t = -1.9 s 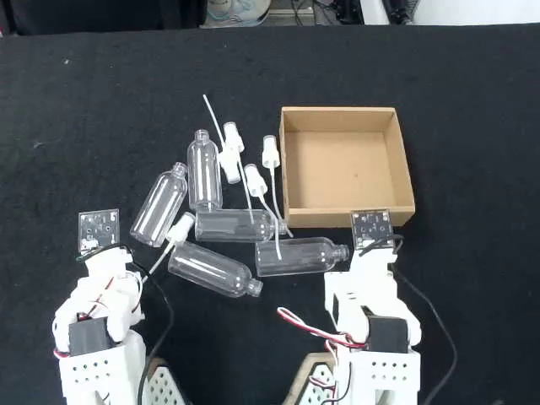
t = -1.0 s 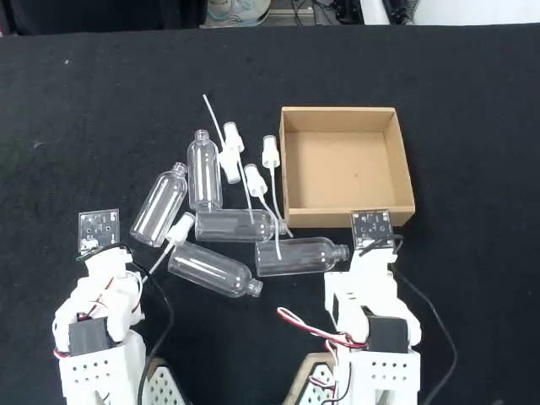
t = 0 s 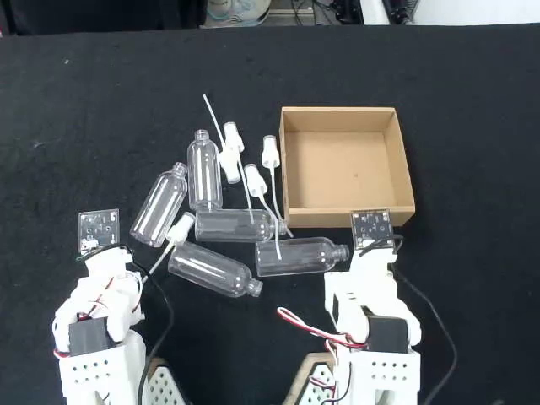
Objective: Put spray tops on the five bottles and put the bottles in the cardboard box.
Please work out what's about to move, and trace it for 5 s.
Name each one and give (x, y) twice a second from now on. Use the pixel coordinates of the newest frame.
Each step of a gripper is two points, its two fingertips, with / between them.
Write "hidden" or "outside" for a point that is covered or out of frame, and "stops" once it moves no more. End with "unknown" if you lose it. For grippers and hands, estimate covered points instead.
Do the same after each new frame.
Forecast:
left gripper: (116, 274)/(127, 274) (116, 274)/(127, 274) (116, 274)/(127, 274) (116, 274)/(127, 274) (116, 274)/(127, 274) (116, 274)/(127, 274) (116, 274)/(127, 274) (112, 269)/(122, 269) (105, 262)/(116, 262) (89, 255)/(100, 254) (66, 247)/(77, 244)
right gripper: (351, 268)/(362, 268) (351, 268)/(362, 268) (351, 268)/(362, 268) (351, 268)/(362, 268) (351, 268)/(362, 268) (351, 267)/(362, 267) (351, 265)/(362, 265) (352, 271)/(363, 270) (354, 279)/(365, 275) (312, 257)/(329, 252) (241, 215)/(266, 208)

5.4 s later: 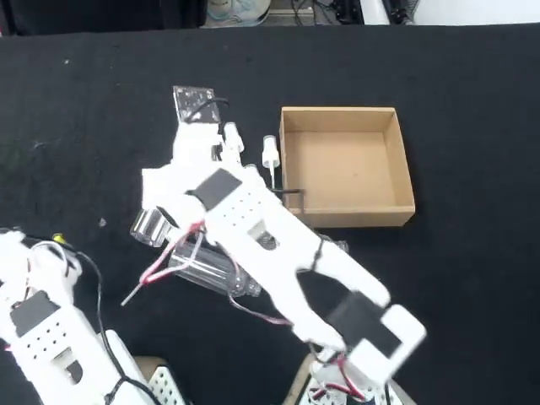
clear plastic bottle: (159, 205) (159, 205) (157, 208) (156, 205) (161, 204) (172, 181) (324, 223) hidden hidden hidden hidden
white spray top with tube: (162, 253) (162, 253) (161, 253) (163, 254) (187, 256) (193, 255) stops
clear plastic bottle: (213, 270) (213, 270) (213, 270) (213, 270) (230, 281) (235, 284) stops
right gripper: (184, 181)/(216, 174) (147, 194)/(186, 197) (143, 198)/(181, 205) (138, 203)/(174, 205) (145, 207)/(177, 199) (156, 186)/(187, 169) (306, 223)/(340, 211) (387, 240)/(421, 236) (443, 248)/(474, 252) (499, 256)/(527, 268) (503, 250)/(533, 265)

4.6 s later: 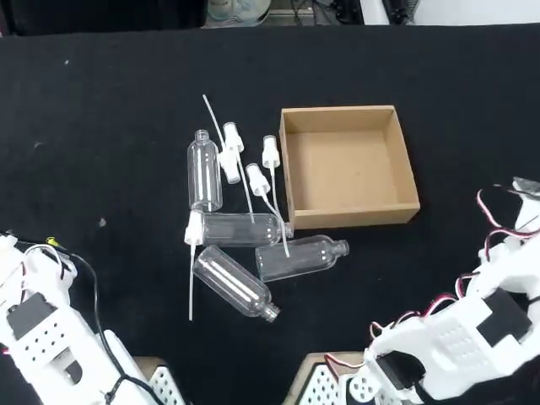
clear plastic bottle: hidden hidden (488, 207) (483, 212) (474, 221) (474, 221) (471, 224) (468, 222) (463, 208) (310, 178) (218, 184)
white spray top with tube: (193, 255) (193, 255) (193, 255) (193, 255) (193, 255) (164, 243) (152, 236) (153, 231) (144, 237) (101, 210) (105, 135)
left gripper: (41, 244)/(51, 239) (57, 236)/(67, 232) (100, 218)/(113, 216) (146, 215)/(164, 215) (181, 226)/(206, 228) (170, 220)/(187, 229) (169, 217)/(183, 230) (172, 224)/(186, 236) (158, 222)/(173, 229) (101, 168)/(118, 168) (88, 110)/(114, 105)
right gripper: (510, 257)/(537, 272) (501, 248)/(531, 264) (482, 220)/(515, 234) (466, 207)/(500, 220) (457, 213)/(491, 227) (457, 213)/(491, 227) (455, 215)/(489, 229) (452, 214)/(486, 227) (445, 201)/(482, 212) (291, 183)/(328, 173) (194, 191)/(233, 167)

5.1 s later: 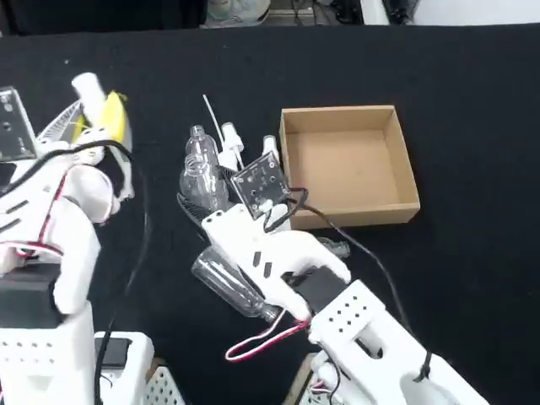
white spray top with tube: (108, 118) (132, 90) (146, 83) (157, 91) (164, 92) (166, 91) (166, 92) (166, 93) (171, 92) (174, 87) (189, 117)
left gripper: (88, 99)/(116, 93) (106, 72)/(138, 62) (118, 65)/(150, 55) (131, 72)/(162, 63) (141, 70)/(172, 63) (145, 66)/(176, 60) (146, 67)/(177, 61) (146, 68)/(177, 62) (154, 64)/(183, 59) (154, 58)/(186, 53) (173, 88)/(206, 84)

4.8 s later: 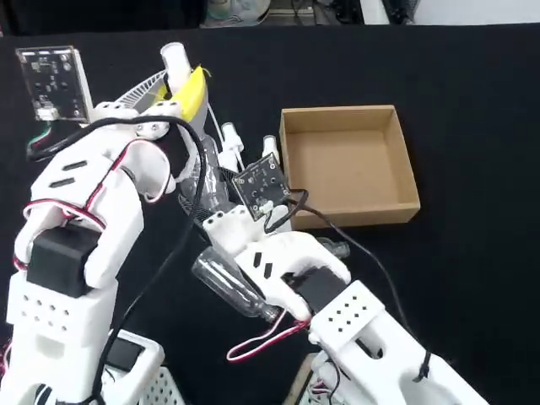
clear plastic bottle: (207, 188) (207, 188) (207, 188) (223, 187) (235, 189) (244, 188) (277, 163) (311, 138) (324, 127) (317, 130) (313, 131)
white spray top with tube: (186, 98) (195, 145) (199, 165) (216, 164) (229, 167) (238, 165) (276, 136) (315, 107) (326, 98) (318, 104) (315, 107)
left gripper: (170, 70)/(201, 67) (176, 114)/(214, 110) (140, 127)/(180, 117) (115, 151)/(140, 144) (122, 174)/(135, 172) (130, 182)/(140, 181) (132, 184)/(143, 184) stops
right gripper: (180, 195)/(219, 168) (180, 195)/(219, 168) (179, 195)/(219, 168) (197, 194)/(237, 169) (210, 196)/(250, 174) (219, 194)/(260, 172) (253, 158)/(297, 144) (287, 122)/(334, 115) (302, 110)/(347, 105) (297, 113)/(337, 108) (294, 113)/(332, 108)

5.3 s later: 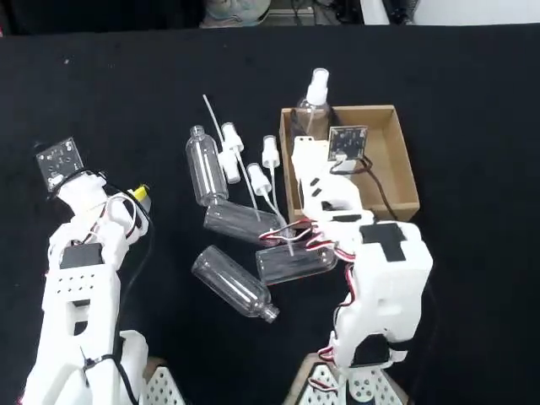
left gripper: (135, 186)/(145, 186) (135, 186)/(145, 186) (135, 185)/(145, 184) (134, 183)/(144, 182) (134, 183)/(144, 182) (134, 183)/(144, 182) (121, 184)/(131, 183) (82, 188)/(91, 184) (77, 190)/(86, 186) stops
right gripper: (293, 111)/(331, 107) (291, 110)/(330, 106) (290, 116)/(336, 112) (289, 121)/(342, 118) (291, 114)/(345, 113) (300, 134)/(357, 128) (280, 179)/(335, 169) (208, 198)/(253, 175) (191, 171)/(232, 157) (189, 166)/(229, 155) (185, 169)/(219, 158)

